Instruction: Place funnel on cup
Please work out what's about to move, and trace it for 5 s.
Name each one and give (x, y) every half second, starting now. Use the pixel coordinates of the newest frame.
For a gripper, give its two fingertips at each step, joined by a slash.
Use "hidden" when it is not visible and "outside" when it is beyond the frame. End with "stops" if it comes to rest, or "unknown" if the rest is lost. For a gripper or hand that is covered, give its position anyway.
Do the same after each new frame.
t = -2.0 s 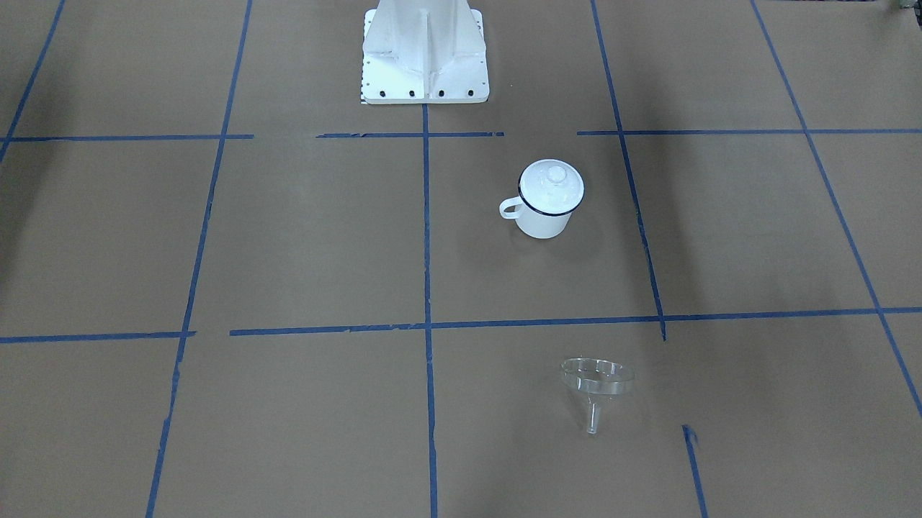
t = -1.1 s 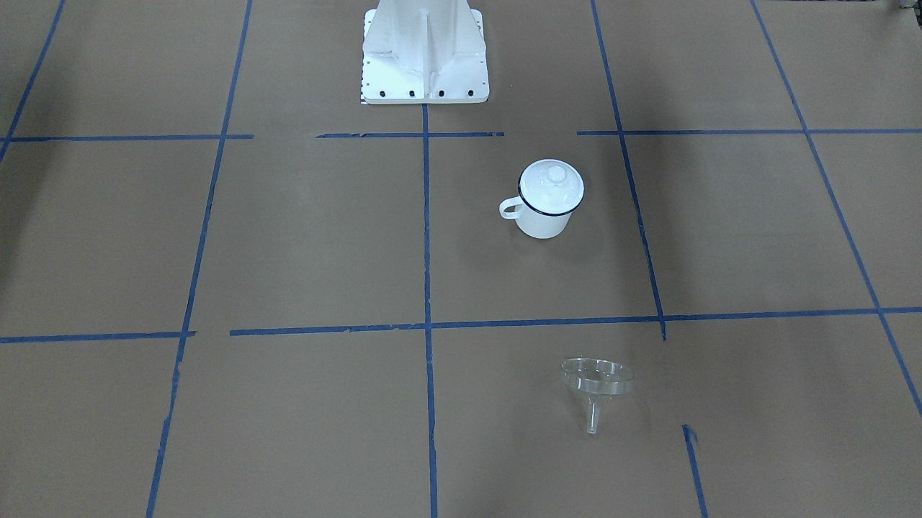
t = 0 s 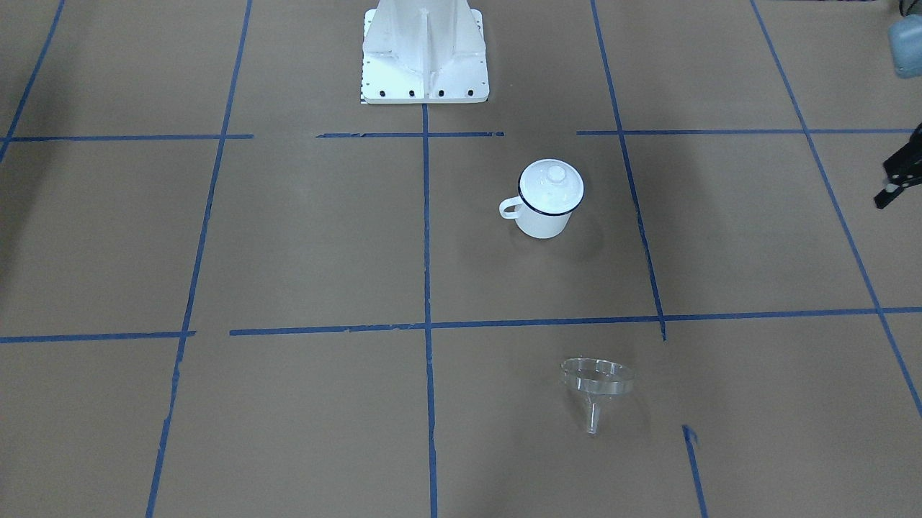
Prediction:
white round lid: (552, 184) (552, 184) (552, 184) (552, 184) (552, 184) (552, 184) (575, 170) (598, 156) (604, 169) (611, 182) (612, 189)
robot's left gripper: (921, 230)/(859, 210) (739, 215)/(686, 207) (616, 189)/(565, 191) (578, 177)/(529, 181) (575, 175)/(527, 179) (570, 176)/(538, 179) (567, 162)/(548, 164) (614, 143)/(593, 142) (657, 157)/(638, 154) (639, 174)/(621, 172) (624, 179)/(606, 178)

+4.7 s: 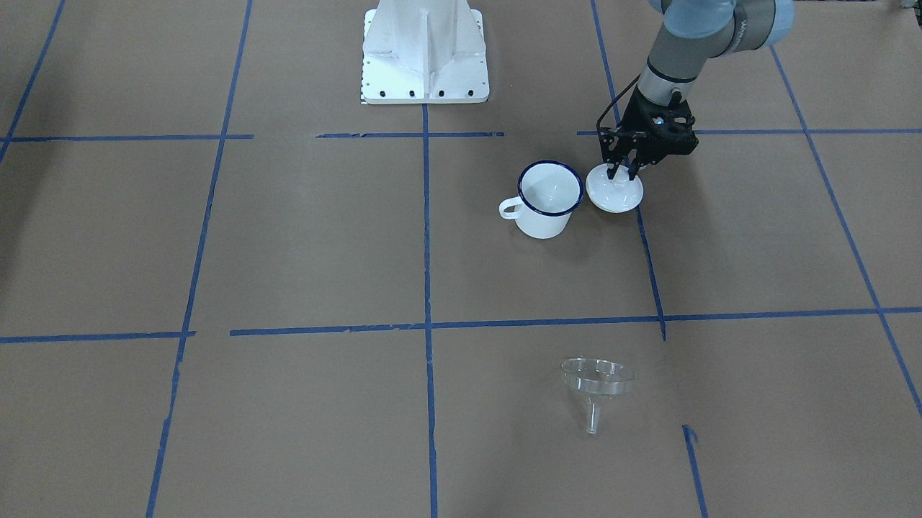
clear funnel: (595, 386) (595, 386) (595, 386) (595, 386) (595, 386) (595, 386) (595, 386) (596, 385) (596, 384) (599, 341) (603, 273)
robot's left gripper: (627, 179)/(610, 178) (624, 180)/(606, 179) (639, 174)/(597, 171) (626, 201)/(586, 208) (598, 271)/(575, 289) (589, 321)/(577, 348) (609, 362)/(603, 395) (610, 379)/(605, 408) (604, 397)/(603, 402) (591, 383)/(589, 386) (583, 291)/(579, 294)

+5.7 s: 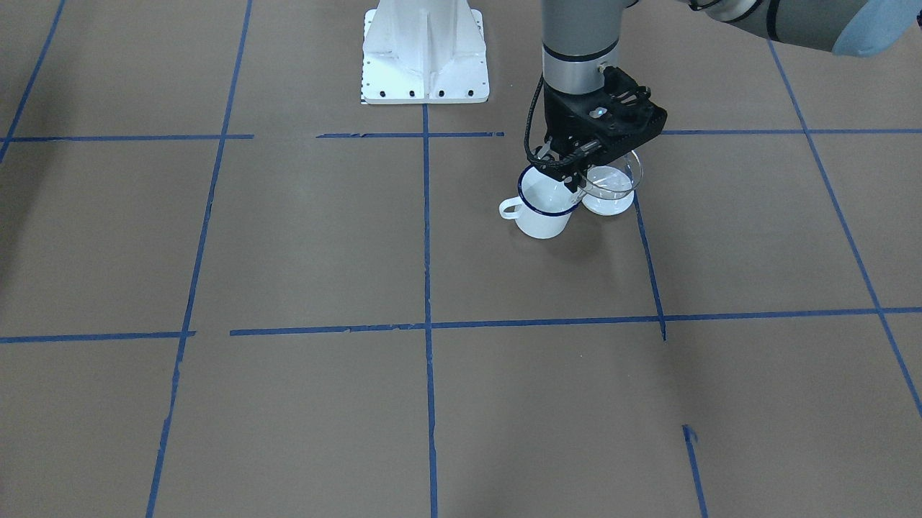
clear funnel: (608, 176) (584, 177) (568, 180) (557, 185) stops
robot's left gripper: (578, 187)/(572, 190) (553, 186)/(548, 189) (539, 198)/(534, 200) (537, 194)/(528, 199) (552, 179)/(515, 195) (659, 184)/(599, 183) (891, 210)/(824, 195) outside outside stops

